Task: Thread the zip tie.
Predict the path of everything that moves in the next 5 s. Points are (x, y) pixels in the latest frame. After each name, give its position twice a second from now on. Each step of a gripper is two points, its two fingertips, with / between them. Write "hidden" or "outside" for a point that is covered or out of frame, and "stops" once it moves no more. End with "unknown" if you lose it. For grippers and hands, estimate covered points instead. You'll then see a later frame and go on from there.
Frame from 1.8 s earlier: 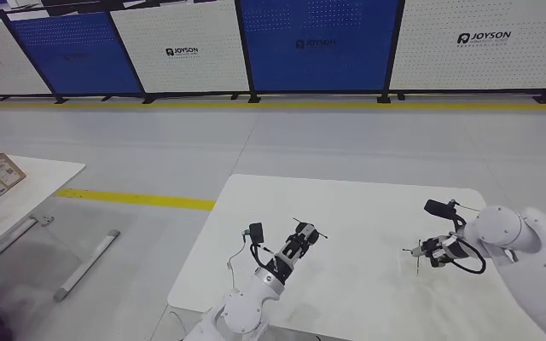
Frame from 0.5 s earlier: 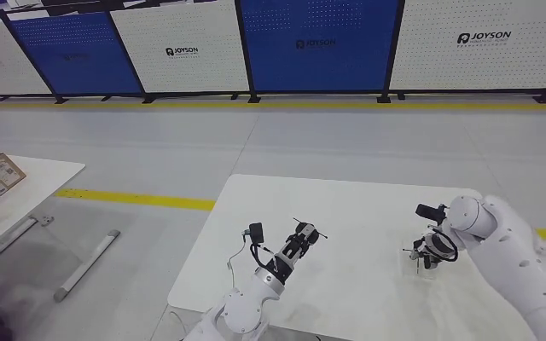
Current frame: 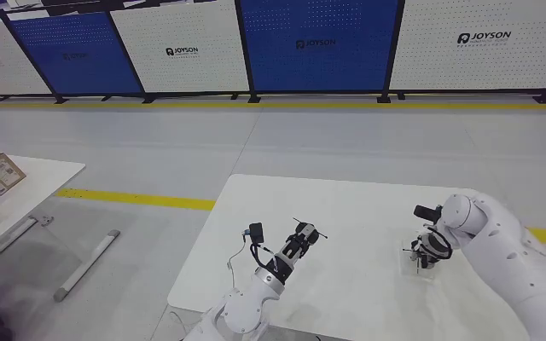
black zip tie: (418, 257) (417, 255) (418, 253) (422, 248) (425, 239) (424, 235) (420, 232) (409, 231) (403, 233) (403, 233) (393, 231)
robot's left gripper: (313, 223)/(313, 223) (313, 223)/(313, 223) (313, 223)/(313, 223) (313, 223)/(313, 223) (313, 223)/(313, 223) (313, 223)/(313, 223) (313, 223)/(313, 223) (313, 223)/(313, 223) (317, 224)/(317, 224) (325, 218)/(325, 218) (321, 219)/(321, 218)
robot's right gripper: (408, 258)/(422, 263) (415, 260)/(415, 260) (416, 257)/(416, 257) (421, 250)/(421, 250) (419, 248)/(419, 248) (418, 237)/(418, 237) (419, 237)/(419, 237) (395, 233)/(395, 233) stops

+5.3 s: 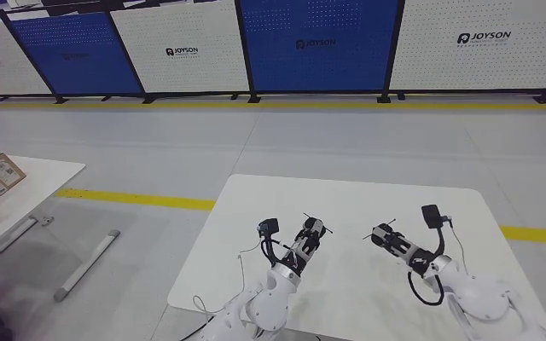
black zip tie: (379, 229) (373, 229) (369, 231) (362, 233) (362, 234) (364, 235) (364, 241) (360, 241) stops
robot's left gripper: (321, 219)/(321, 218) (322, 225)/(323, 225) (325, 228)/(326, 228) (325, 228)/(326, 228) (325, 228)/(326, 228) (325, 228)/(326, 228) (325, 228)/(326, 228) (325, 228)/(326, 228) (325, 228)/(326, 228) (327, 229)/(327, 228) (322, 224)/(322, 224)
robot's right gripper: (372, 229)/(372, 229) (365, 229)/(365, 229) (364, 229)/(364, 230) (355, 232)/(355, 232) (356, 231)/(356, 231) (356, 232)/(357, 233) (357, 238)/(357, 238) (351, 238)/(351, 238) (351, 235)/(351, 235) stops

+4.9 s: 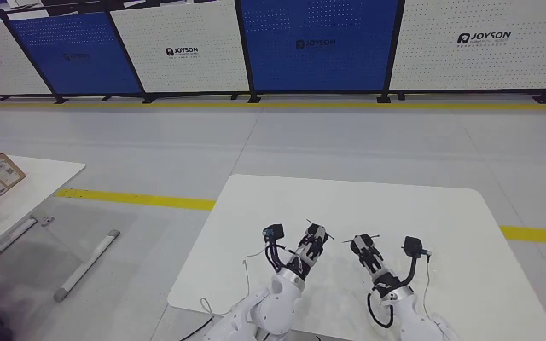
black zip tie: (361, 239) (357, 237) (352, 234) stops
robot's right gripper: (354, 235)/(354, 236) (351, 234)/(351, 234) (346, 231)/(346, 231) stops

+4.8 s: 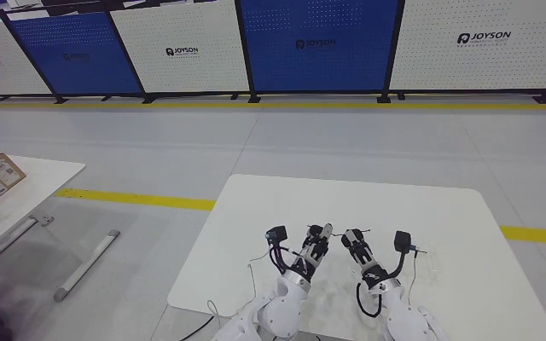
robot's left gripper: (322, 226)/(331, 223) (326, 231)/(334, 228) (331, 229)/(332, 229) (334, 230)/(334, 230) (331, 230)/(332, 230) (331, 229)/(331, 229) (332, 229)/(332, 229) (333, 230)/(333, 230) (330, 231)/(335, 230) (319, 228)/(333, 224) (328, 225)/(328, 225)

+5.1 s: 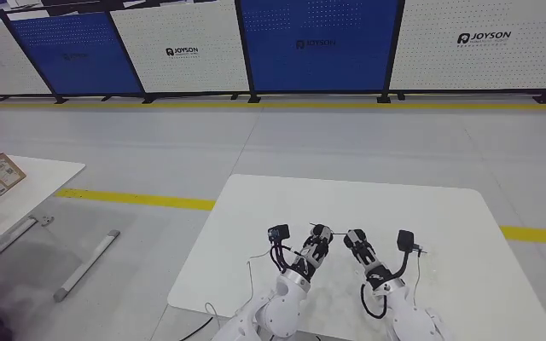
black zip tie: (322, 228) (324, 229) (323, 229) (321, 229) (323, 229) (323, 229) (322, 228) (322, 228) (325, 230) (319, 225) (313, 220)
black zip tie: (344, 234) (345, 233) (345, 233) (345, 234) (344, 234) (345, 234) (346, 233) (346, 233) (345, 234) (341, 224) (337, 214)
robot's left gripper: (328, 225)/(328, 225) (330, 226)/(330, 226) (328, 226)/(329, 226) (321, 229)/(337, 226) (330, 227)/(330, 227) (335, 231)/(336, 230) (325, 229)/(340, 226) (329, 224)/(329, 224) (332, 226)/(332, 226) (324, 219)/(324, 219) (319, 215)/(319, 215)
robot's right gripper: (348, 230)/(348, 230) (348, 229)/(349, 229) (350, 229)/(350, 229) (350, 230)/(350, 230) (348, 230)/(349, 230) (348, 230)/(348, 230) (351, 229)/(351, 229) (351, 229)/(351, 229) (349, 230)/(349, 230) (347, 227)/(354, 235) (351, 230)/(363, 242)

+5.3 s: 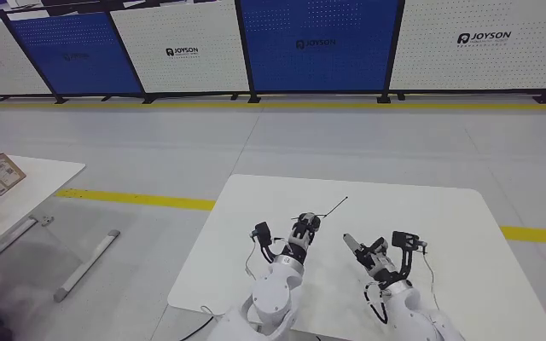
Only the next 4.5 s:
black zip tie: (309, 217) (314, 219) (319, 222) (323, 226) (326, 229) stops
black zip tie: (334, 208) (341, 211) (346, 215) (351, 221) (355, 224) (354, 226) (352, 226) (355, 226) stops
robot's left gripper: (311, 212)/(311, 211) (319, 215)/(319, 215) (322, 216)/(322, 216) (327, 222)/(327, 222) (329, 225)/(329, 225) stops
robot's right gripper: (343, 235)/(374, 241) (334, 242)/(370, 240) (329, 240)/(358, 237) (332, 234)/(349, 231) (333, 231)/(347, 229) (336, 230)/(341, 229) (338, 232)/(338, 231) (330, 233)/(346, 230) (335, 230)/(341, 229) (339, 230)/(339, 230)

